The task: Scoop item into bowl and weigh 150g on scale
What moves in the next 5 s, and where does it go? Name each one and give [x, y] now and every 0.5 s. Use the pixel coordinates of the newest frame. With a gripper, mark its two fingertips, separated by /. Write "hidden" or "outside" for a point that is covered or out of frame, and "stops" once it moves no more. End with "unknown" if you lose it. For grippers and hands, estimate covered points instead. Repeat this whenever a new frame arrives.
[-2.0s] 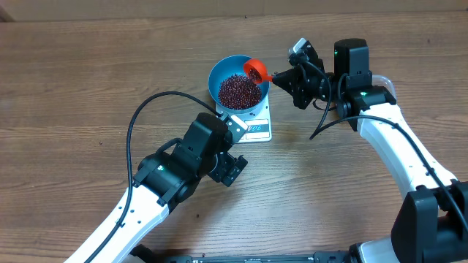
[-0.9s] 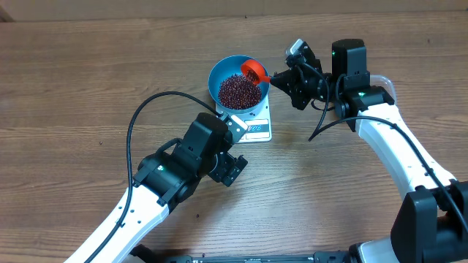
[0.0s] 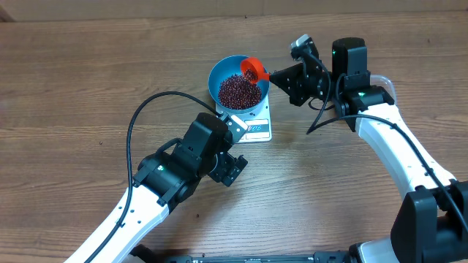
red scoop with blue handle tip: [259, 72] [277, 58] [331, 47] [372, 63] [387, 80] [393, 85] [390, 92] [372, 104] [367, 107] stops
robot's right gripper: [276, 76]/[276, 76] [294, 63]/[294, 63] [355, 57]/[355, 57] [395, 76]/[395, 76] [405, 92]/[405, 92] [392, 90]/[392, 90] [393, 94]/[393, 94] [375, 100]/[378, 103] [358, 101]/[383, 122] [357, 115]/[389, 125] [375, 102]/[414, 106]

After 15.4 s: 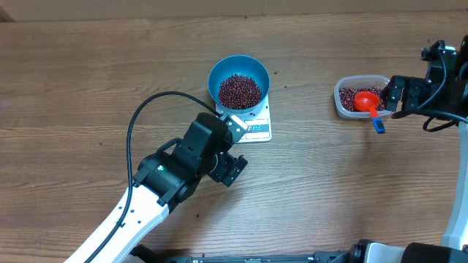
robot's left gripper: [209, 133]/[240, 158] [209, 133]/[240, 158] [199, 146]/[229, 171] [169, 142]/[206, 164] [142, 119]/[187, 135] [132, 110]/[180, 122] [119, 122]/[166, 128] [98, 131]/[145, 130] [96, 134]/[143, 132] [99, 145]/[144, 141] [112, 157]/[151, 152]

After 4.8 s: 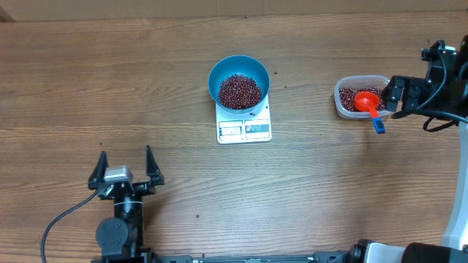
robot's right gripper: [383, 96]/[425, 100] [383, 96]/[425, 100] [383, 96]/[425, 100] [383, 96]/[425, 100] [383, 96]/[425, 100] [374, 72]/[415, 71] [344, 88]/[382, 78] [335, 123]/[371, 113] [335, 140]/[368, 137] [333, 149]/[366, 147] [338, 148]/[372, 145]

